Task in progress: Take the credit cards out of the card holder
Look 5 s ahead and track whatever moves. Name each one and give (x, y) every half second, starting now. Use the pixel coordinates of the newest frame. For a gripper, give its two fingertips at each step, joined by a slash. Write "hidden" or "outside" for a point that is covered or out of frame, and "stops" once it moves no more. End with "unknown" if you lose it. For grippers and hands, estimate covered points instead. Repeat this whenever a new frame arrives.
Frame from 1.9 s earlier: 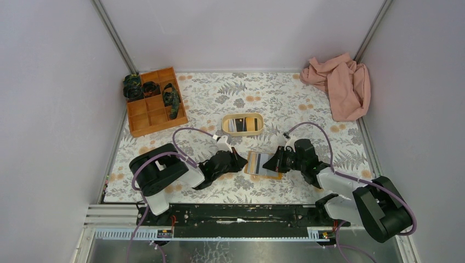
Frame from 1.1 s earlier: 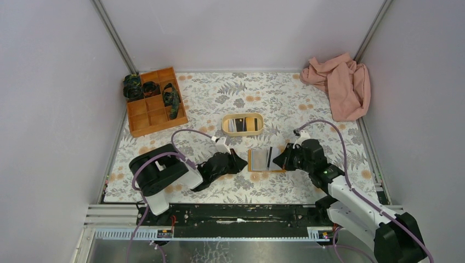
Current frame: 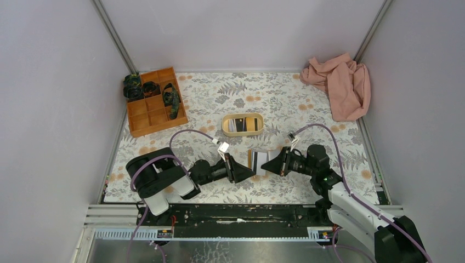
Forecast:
silver card with black stripe: (259, 163) (259, 168) (250, 142) (238, 123) (231, 125) (230, 127) (229, 127) (228, 128) stops
robot's left gripper: (252, 170)/(255, 172) (256, 169)/(256, 169) (250, 158)/(250, 158) (234, 117)/(234, 117) (228, 125)/(228, 125) (225, 125)/(225, 125) (222, 127)/(226, 126) (218, 126)/(225, 124) (221, 122)/(225, 121) (223, 131)/(227, 130) (224, 116)/(229, 115)
robot's right gripper: (262, 166)/(262, 166) (262, 171)/(262, 171) (263, 170)/(267, 169) (268, 169)/(273, 168) (270, 171)/(275, 170) stops

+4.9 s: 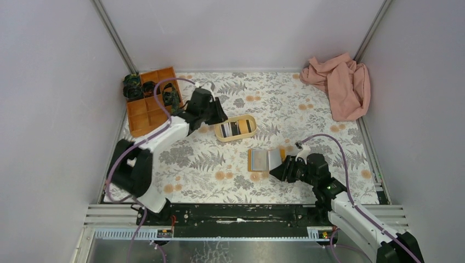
orange card holder: (267, 160) (267, 160) (269, 161) (268, 161) (264, 160) (262, 160) (259, 160) (258, 160) stops
robot's left gripper: (224, 118)/(228, 117) (245, 144)/(254, 146) (251, 152)/(254, 153) (252, 153)/(256, 154) (240, 153)/(242, 153) (236, 150)/(237, 151) (235, 150)/(237, 150) (238, 150)/(239, 151) (245, 152)/(246, 152) (245, 158)/(246, 158) (244, 158)/(247, 158)
robot's right gripper: (270, 172)/(275, 171) (278, 162)/(284, 162) (279, 152)/(282, 152) (263, 158)/(272, 156) (257, 161)/(269, 157) (252, 163)/(265, 157) (253, 163)/(263, 159) (258, 161)/(258, 161) stops

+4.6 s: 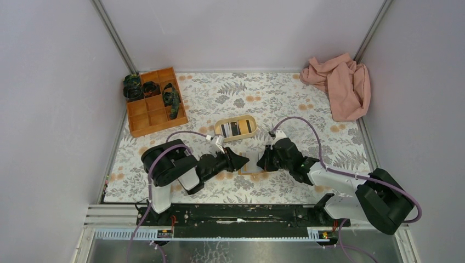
robot's left gripper: (245, 157)/(248, 157) (243, 159)/(247, 159) (234, 157)/(234, 157) (226, 157)/(227, 157) (226, 157)/(226, 157) (226, 157)/(227, 157) (226, 157)/(227, 157) (226, 157)/(226, 157) (226, 157)/(226, 157) (230, 156)/(230, 156) (249, 149)/(250, 149)
robot's right gripper: (258, 163)/(258, 163) (258, 162)/(258, 162) (251, 161)/(261, 158) (245, 164)/(257, 158) (245, 164)/(255, 159) (246, 164)/(253, 160) (245, 166)/(256, 160) (245, 167)/(255, 162) (249, 164)/(249, 164) (254, 167)/(254, 167) (255, 167)/(255, 167)

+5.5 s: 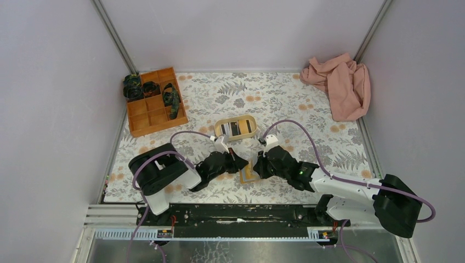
orange card holder: (258, 169) (259, 171) (259, 171) (259, 171) (260, 170) (261, 171) (265, 173) stops
robot's left gripper: (248, 162)/(248, 162) (258, 169)/(258, 169) (259, 171)/(259, 171) (261, 170)/(261, 170) (261, 173)/(261, 173) (263, 172)/(263, 172) (264, 172)/(264, 172) (266, 175)/(266, 175) (276, 180)/(276, 180) (274, 180)/(274, 180) (277, 169)/(277, 169)
robot's right gripper: (254, 167)/(254, 167) (254, 169)/(255, 169) (255, 164)/(264, 160) (266, 166)/(267, 166) (269, 168)/(269, 168) (267, 173)/(267, 173) (264, 176)/(264, 176) (271, 166)/(271, 166) (274, 168)/(274, 168) (273, 176)/(274, 176) (276, 171)/(279, 171)

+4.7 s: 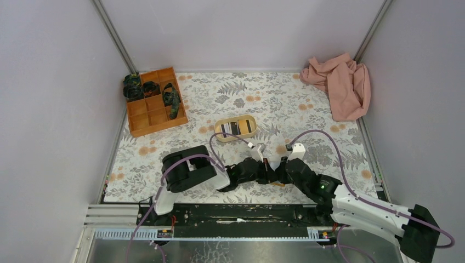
robot's left gripper: (279, 176)/(279, 176) (274, 165)/(274, 165) (251, 173)/(251, 173) (252, 175)/(252, 175) (253, 174)/(253, 174) (256, 172)/(256, 172) (257, 173)/(257, 173) stops
robot's right gripper: (275, 170)/(278, 170) (274, 172)/(278, 171) (264, 170)/(270, 168) (264, 169)/(270, 168) (264, 169)/(269, 168) (264, 168)/(270, 168) (265, 168)/(270, 167) (267, 166)/(272, 166) (267, 167)/(272, 167) (265, 168)/(270, 167) (267, 166)/(267, 166)

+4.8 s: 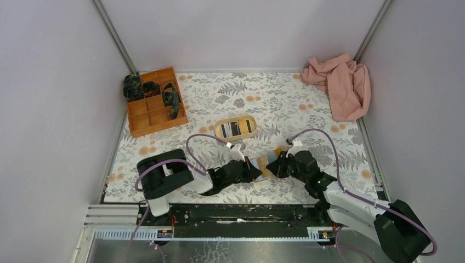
gold credit card: (265, 166) (267, 166) (270, 165) (273, 165) (276, 163) (279, 161) (279, 156) (273, 158) (266, 166) stops
robot's right gripper: (267, 166)/(267, 166) (269, 166)/(269, 166) (273, 165)/(273, 165) (275, 164)/(275, 164) (278, 164)/(278, 164) (280, 161)/(280, 161) (284, 155)/(284, 155) (277, 160)/(277, 160) (270, 166)/(270, 166) stops

